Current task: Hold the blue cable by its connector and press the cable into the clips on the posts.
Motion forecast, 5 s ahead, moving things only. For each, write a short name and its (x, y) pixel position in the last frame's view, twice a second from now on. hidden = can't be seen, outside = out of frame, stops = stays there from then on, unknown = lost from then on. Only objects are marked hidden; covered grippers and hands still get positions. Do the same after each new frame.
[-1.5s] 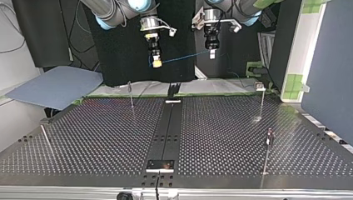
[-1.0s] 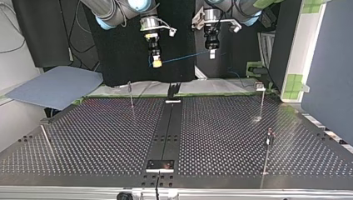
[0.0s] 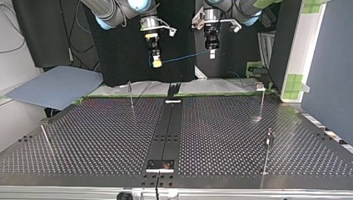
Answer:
blue cable: (200, 53) (200, 53) (200, 53) (200, 53) (200, 53) (200, 53) (200, 53) (200, 53) (201, 52) (201, 51) (203, 61)
robot's left gripper: (212, 58) (212, 58) (212, 58) (212, 58) (212, 58) (212, 58) (212, 58) (212, 58) (213, 58) (214, 54) (215, 65)
robot's right gripper: (158, 63) (158, 63) (158, 63) (158, 63) (158, 63) (158, 63) (158, 63) (158, 63) (159, 56) (158, 53) (161, 67)

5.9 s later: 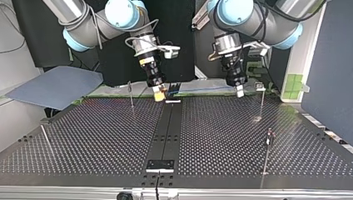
blue cable: (215, 88) (228, 103) (235, 108) (246, 114) (253, 119) (256, 124) (255, 124) (255, 122) (256, 118) (251, 123) (249, 123)
robot's left gripper: (240, 94) (267, 114) (274, 117) (286, 120) (307, 127) (313, 137) (303, 138) (302, 138) (302, 138) (296, 139) (292, 139)
robot's right gripper: (162, 95) (168, 103) (175, 114) (186, 121) (186, 121) (183, 122) (179, 124) (189, 123) (189, 118) (181, 118) (177, 120)

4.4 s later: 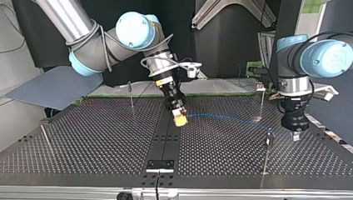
blue cable: (252, 123) (249, 123) (247, 124) (245, 129) (242, 139) (241, 143) (242, 146) (243, 149) stops
robot's left gripper: (297, 139) (293, 138) (289, 148) (293, 158) (292, 159) (292, 159) (299, 154) (283, 133) (272, 105) (274, 107) (271, 116)
robot's right gripper: (182, 118) (178, 119) (172, 123) (161, 131) (149, 146) (151, 145) (153, 144) (154, 144) stops

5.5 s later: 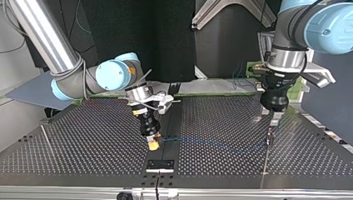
robot's left gripper: (271, 118) (272, 118) (274, 114) (272, 113) (251, 126) (228, 134) (239, 132) (242, 135) (245, 138) (249, 145) (250, 155)

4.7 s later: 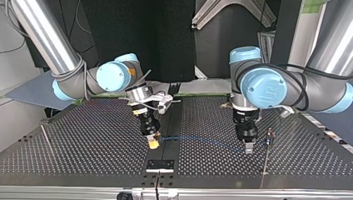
blue cable: (244, 150) (244, 150) (244, 150) (244, 149) (242, 139) (236, 126) (231, 115) (229, 114) (227, 113) (224, 112) (222, 111)
robot's left gripper: (247, 146) (250, 156) (248, 154) (247, 155) (239, 145) (219, 124) (199, 101) (189, 92) (187, 88) (186, 86) (184, 83)
robot's right gripper: (156, 141) (156, 141) (156, 141) (155, 141) (151, 131) (141, 122) (141, 110) (138, 100) (130, 90) (129, 77) (124, 65)

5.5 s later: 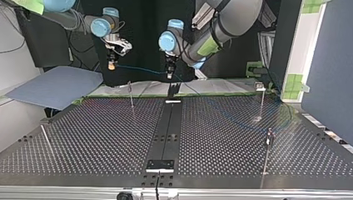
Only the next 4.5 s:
blue cable: (220, 110) (215, 107) (211, 104) (209, 106) (207, 107) (205, 108) (206, 111) (205, 110) (202, 106) (202, 110)
robot's left gripper: (170, 78) (167, 76) (157, 77) (152, 76) (152, 78) (153, 82) (154, 86) (157, 85) (157, 84) (155, 89)
robot's right gripper: (114, 65) (101, 71) (95, 74) (84, 75) (80, 77) (93, 77) (96, 79) (91, 80) (88, 80) (86, 81)

